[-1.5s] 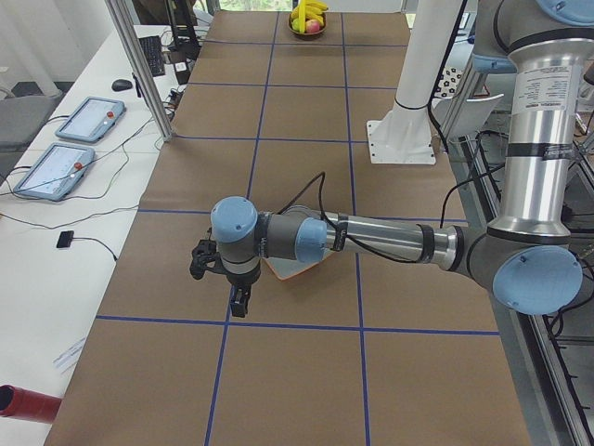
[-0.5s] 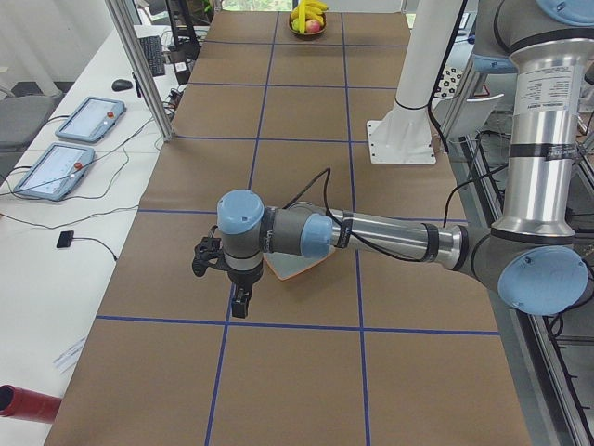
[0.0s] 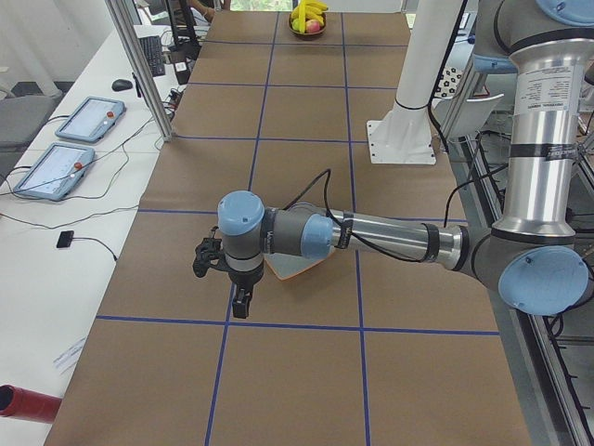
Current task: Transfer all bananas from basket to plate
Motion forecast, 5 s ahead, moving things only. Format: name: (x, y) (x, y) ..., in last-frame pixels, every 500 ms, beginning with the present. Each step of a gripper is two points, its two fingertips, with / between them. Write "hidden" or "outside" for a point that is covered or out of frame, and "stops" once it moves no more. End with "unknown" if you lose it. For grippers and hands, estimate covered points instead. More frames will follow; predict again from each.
bright yellow banana: (302, 16) (301, 16) (301, 17) (298, 15) (293, 12) (289, 9) (274, 8) (256, 8) (248, 23) (246, 47) (248, 62)
robot's left gripper: (244, 314)/(253, 282) (244, 313)/(253, 281) (245, 315)/(254, 283) (247, 317)/(255, 284) (248, 317)/(256, 285) (248, 316)/(256, 284) (238, 308)/(248, 277) (205, 282)/(225, 256) (176, 239)/(197, 216) (202, 185)/(221, 167) (220, 130)/(231, 107)
robot's right gripper: (294, 1)/outside (301, 7)/outside (306, 12)/(294, 6) (308, 17)/(299, 14) (303, 17)/(297, 15) (296, 10)/(290, 7) (281, 0)/outside (264, 2)/outside (252, 22)/(249, 18) (244, 52)/(242, 48) (245, 68)/(243, 65)

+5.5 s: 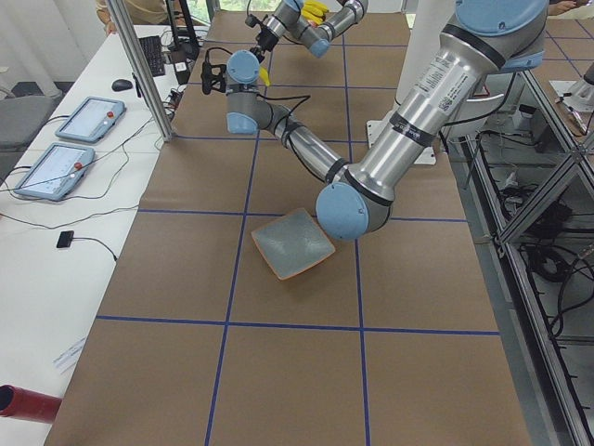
bright yellow banana: (252, 72) (257, 77) (261, 81) (264, 84) (266, 84) (267, 84) (270, 83) hidden hidden hidden (277, 140)
robot's left gripper: (235, 105)/(234, 79) (248, 97)/(241, 71) (254, 95)/(246, 70) (256, 94)/(249, 69) (256, 93)/(249, 70) (254, 87)/(251, 77) (255, 86)/(251, 76) (255, 91)/(252, 81) (258, 108)/(255, 98) (262, 133)/(258, 122) (274, 168)/(270, 157)
robot's right gripper: (245, 76)/(243, 74) (252, 78)/(250, 77) (259, 81)/(257, 80) (263, 83)/(260, 83) (266, 85)/(263, 85) (266, 84)/(263, 84) (270, 78)/(264, 78) (258, 74)/(254, 72) (248, 60)/(247, 57) (249, 45)/(247, 40) (249, 34)/(246, 27)

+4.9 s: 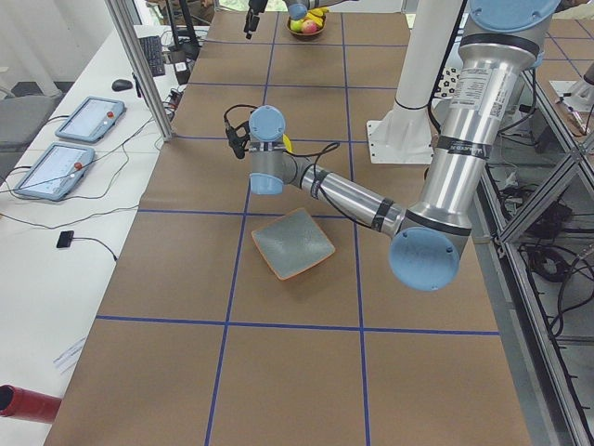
bright yellow banana: (277, 140) hidden hidden hidden hidden (284, 234) (285, 236) (287, 239) stops
robot's left gripper: (272, 162)/(268, 151) (290, 203)/(286, 192) (300, 225)/(296, 214) (294, 230)/(290, 219) (274, 231)/(270, 221) (260, 236)/(256, 226) (258, 238)/(254, 228) (260, 244)/(256, 223) (256, 236)/(254, 209) (232, 253)/(238, 226) (203, 268)/(219, 243)
robot's right gripper: (248, 35)/(246, 28) (252, 23)/(248, 16) (255, 16)/(250, 8) (255, 15)/(249, 7) (255, 15)/(249, 7) (254, 15)/(249, 7) (254, 14)/(248, 6) (254, 14)/(248, 6) (255, 15)/(249, 7) (258, 12)/(253, 4) (270, 9)/(266, 1)

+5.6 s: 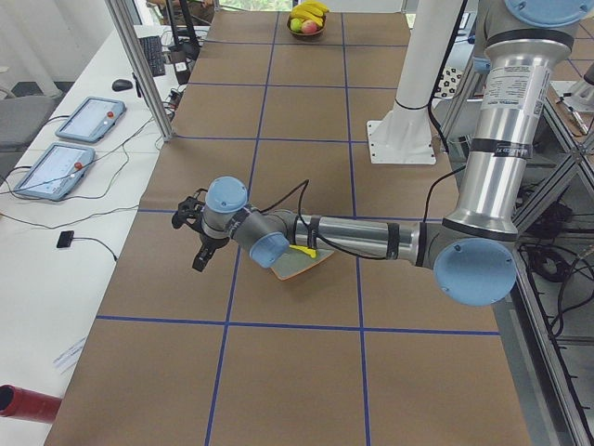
robot's right gripper: (298, 1)/outside outside outside outside (305, 3)/outside (309, 6)/(314, 1) (310, 7)/(314, 2) (311, 7)/(313, 4) (307, 5)/(309, 2) outside outside

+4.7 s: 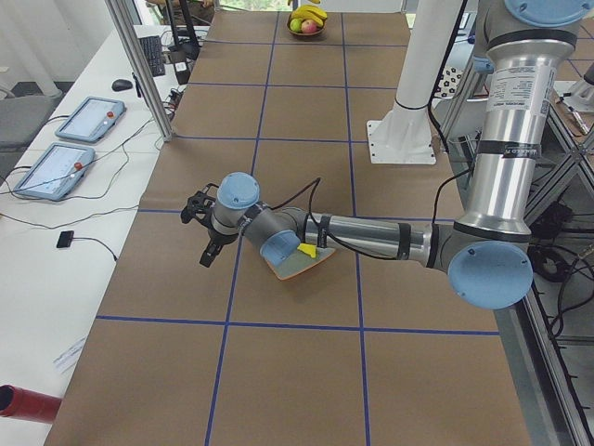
golden yellow banana: (311, 0) hidden hidden (245, 18) (244, 39) (247, 54) (250, 66) (257, 72) (263, 77) (265, 80) (266, 82)
robot's left gripper: (208, 262)/(224, 237) (205, 251)/(222, 228) (201, 209)/(220, 190) (217, 157)/(231, 137) (242, 116)/(252, 93) (261, 99)/(271, 77) (275, 95)/(284, 72) (277, 94)/(286, 71) (279, 94)/(288, 72) (287, 90)/(293, 74) (291, 87)/(294, 77)
robot's right gripper: outside outside outside (244, 21)/(244, 19) (241, 38)/(243, 38) (240, 53)/(245, 55) (250, 68)/(255, 70) (261, 74)/(266, 76) (267, 76)/(271, 78) stops

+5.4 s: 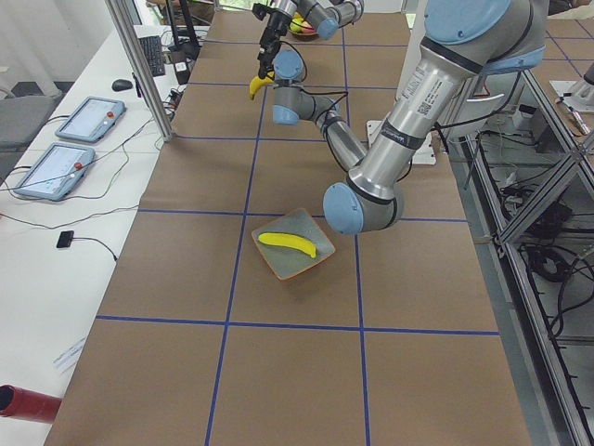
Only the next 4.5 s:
golden yellow banana: (267, 84) (266, 110) (271, 146) (279, 181) (291, 213) (299, 235) stops
robot's left gripper: (290, 90)/(294, 80) (290, 115)/(294, 105) (296, 160)/(300, 150) (304, 205)/(309, 196) (312, 229)/(317, 220) (301, 241)/(315, 223) (295, 228)/(310, 208) (279, 209)/(295, 189) (276, 205)/(292, 185) (276, 203)/(292, 183)
robot's right gripper: (261, 61)/(268, 67) (252, 50)/(259, 51) (250, 41)/(256, 37) (254, 28)/(258, 21) (254, 16)/(256, 8) (253, 13)/(256, 6) (255, 9)/(256, 2) (270, 3)/outside (295, 8)/(295, 0) (302, 12)/(305, 4)

